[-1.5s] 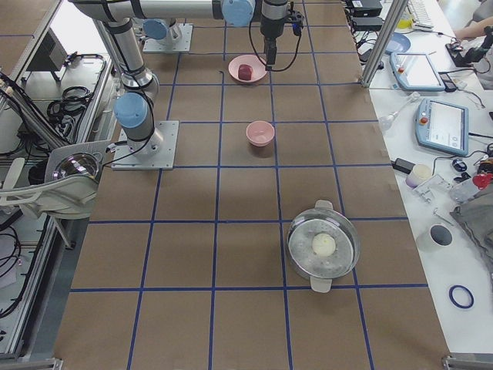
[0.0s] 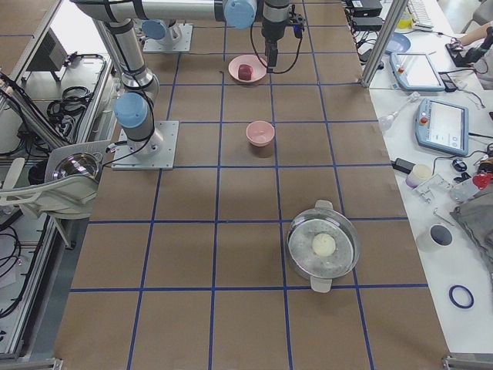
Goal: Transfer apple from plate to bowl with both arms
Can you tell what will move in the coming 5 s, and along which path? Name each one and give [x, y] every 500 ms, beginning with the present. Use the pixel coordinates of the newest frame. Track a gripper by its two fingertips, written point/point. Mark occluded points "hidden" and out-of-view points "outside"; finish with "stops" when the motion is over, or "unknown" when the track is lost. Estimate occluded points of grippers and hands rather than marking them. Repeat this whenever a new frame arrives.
dark red apple: [245, 72] hidden hidden hidden hidden hidden [258, 57] [262, 50] [265, 43] [263, 52] [258, 67]
small pink bowl: [260, 133] [260, 133] [260, 133] [260, 133] [261, 128] [261, 122] [260, 116] [257, 107] [254, 99] stops
right gripper: [270, 73]/[270, 68] [274, 98]/[273, 92] [275, 121]/[273, 116] [272, 143]/[269, 138] [271, 139]/[268, 135] [270, 135]/[268, 132] [268, 130]/[266, 127] [264, 120]/[262, 117] [259, 110]/[258, 107] [263, 108]/[262, 104] [270, 109]/[269, 104]
left gripper: outside outside outside [246, 66]/[246, 59] [250, 64]/[250, 58] [254, 63]/[254, 57] [258, 61]/[258, 55] [262, 54]/[262, 48] [265, 47]/[265, 41] [263, 56]/[263, 49] [258, 71]/[258, 65]

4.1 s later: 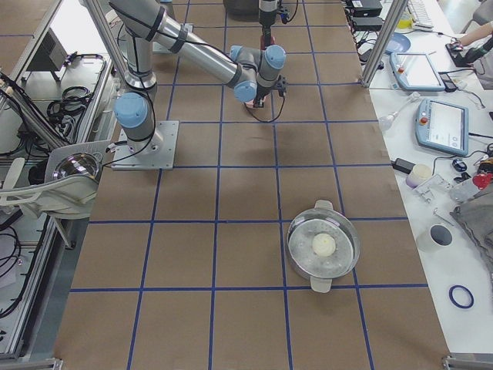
dark red apple: [267, 41] [261, 56] [256, 71] [252, 84] [251, 92] stops
right gripper: [258, 107]/[257, 104] [265, 108]/[264, 104] [272, 109]/[271, 104] [278, 110]/[277, 104] [279, 112]/[277, 106] [279, 108]/[279, 102] [278, 94]/[277, 88] [275, 78]/[274, 72] [272, 66]/[271, 61] stops
left gripper: [267, 45]/[267, 39] [261, 60]/[261, 54] [256, 75]/[256, 69] [253, 89]/[253, 82] [252, 97]/[252, 90] [252, 73]/[252, 66] outside outside outside outside outside

